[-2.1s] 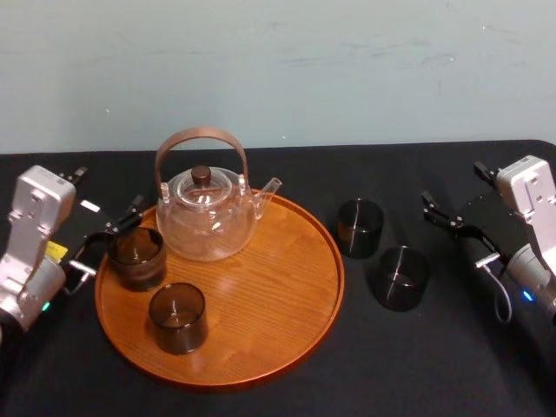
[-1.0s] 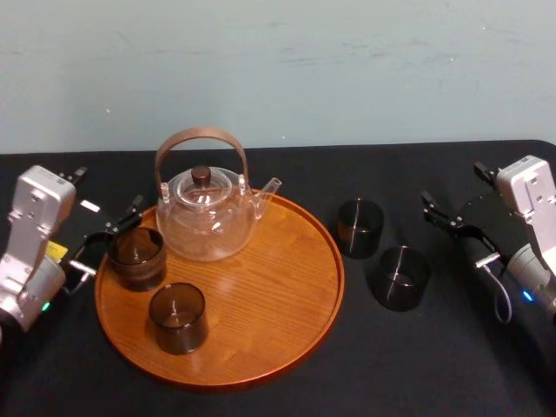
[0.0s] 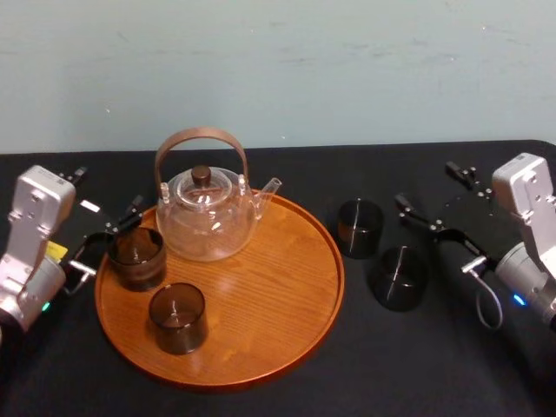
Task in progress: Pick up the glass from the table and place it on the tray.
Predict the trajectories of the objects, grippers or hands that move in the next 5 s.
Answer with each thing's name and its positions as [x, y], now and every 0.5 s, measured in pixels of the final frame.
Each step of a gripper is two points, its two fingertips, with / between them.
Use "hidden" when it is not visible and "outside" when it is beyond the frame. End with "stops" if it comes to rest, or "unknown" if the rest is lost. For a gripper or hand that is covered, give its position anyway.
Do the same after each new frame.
smoky glass cup: [401, 278] [401, 278] [401, 278] [401, 278] [401, 278] [401, 278] [402, 278] [402, 277] [398, 274] [394, 271] [389, 266]
robot's right gripper: [400, 195]/[447, 166] [367, 229]/[411, 196] [360, 264]/[404, 232] [377, 283]/[423, 253] [395, 290]/[443, 262] [401, 289]/[448, 265] [392, 283]/[437, 259] [386, 282]/[428, 259] [375, 275]/[416, 253] [367, 274]/[406, 251] [369, 273]/[405, 252]

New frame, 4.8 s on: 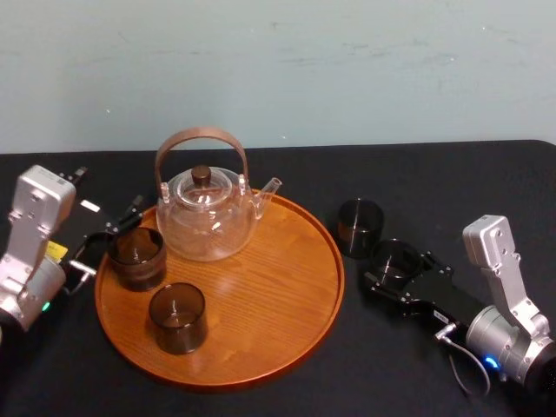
smoky glass cup: [394, 270] [382, 259] [324, 246] [272, 257] [244, 276] [237, 294] [236, 301] [236, 304] [237, 305] [240, 302] [241, 301]
robot's right gripper: [369, 273]/[405, 252] [362, 266]/[398, 243] [302, 252]/[335, 221] [246, 265]/[276, 230] [218, 289]/[246, 252] [212, 308]/[239, 270] [215, 317]/[242, 280] [214, 317]/[243, 278] [221, 311]/[252, 271] [247, 315]/[281, 273] [293, 312]/[332, 274]

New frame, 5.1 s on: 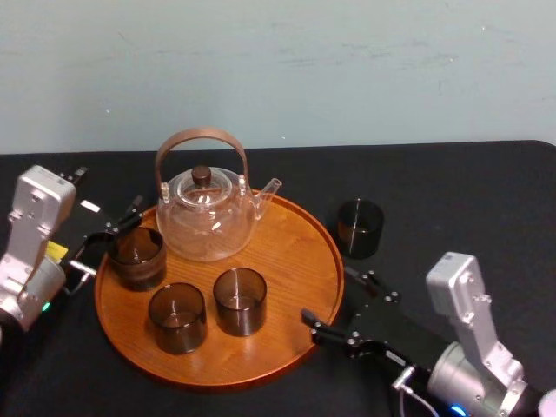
robot's right gripper: [304, 308]/[344, 272] [347, 292]/[390, 264] [368, 270]/[411, 247] [359, 250]/[399, 228] [363, 239]/[402, 219] [354, 231]/[391, 211] [341, 229]/[378, 207] [332, 224]/[368, 202] stops

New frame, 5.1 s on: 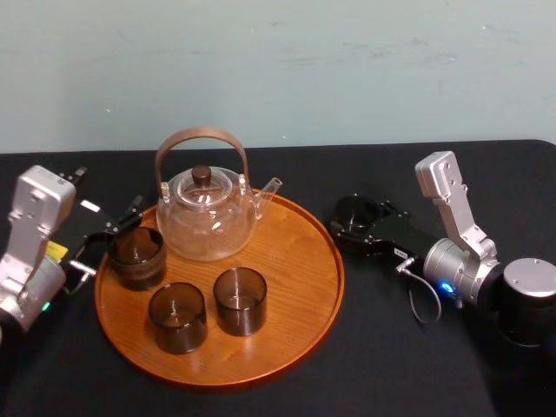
smoky glass cup: [355, 224] [355, 224] [355, 224] [355, 224] [355, 224] [355, 224] [355, 224] [356, 224] [353, 225] [326, 227] [300, 229]
robot's right gripper: [334, 222]/[366, 203] [334, 222]/[366, 203] [334, 222]/[366, 203] [334, 222]/[366, 203] [334, 222]/[366, 203] [334, 222]/[366, 203] [334, 222]/[366, 203] [334, 222]/[366, 203] [336, 220]/[367, 201] [315, 215]/[345, 190] [277, 230]/[305, 201]

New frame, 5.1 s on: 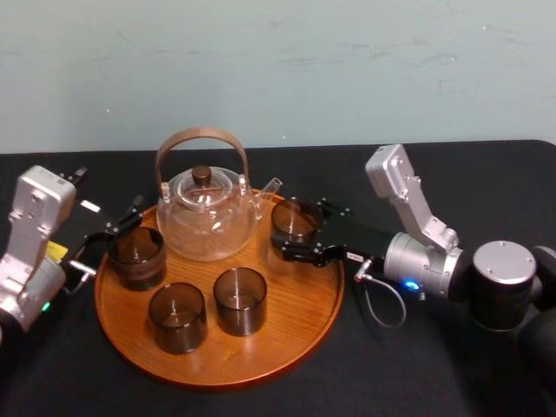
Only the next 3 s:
smoky glass cup: [295, 229] [292, 235] [289, 240] [287, 243] stops
robot's right gripper: [273, 234]/[300, 204] [267, 246]/[292, 217] [266, 247]/[292, 218] [265, 248]/[293, 216] [276, 237]/[306, 201] [318, 237]/[352, 203] [365, 228]/[404, 201]

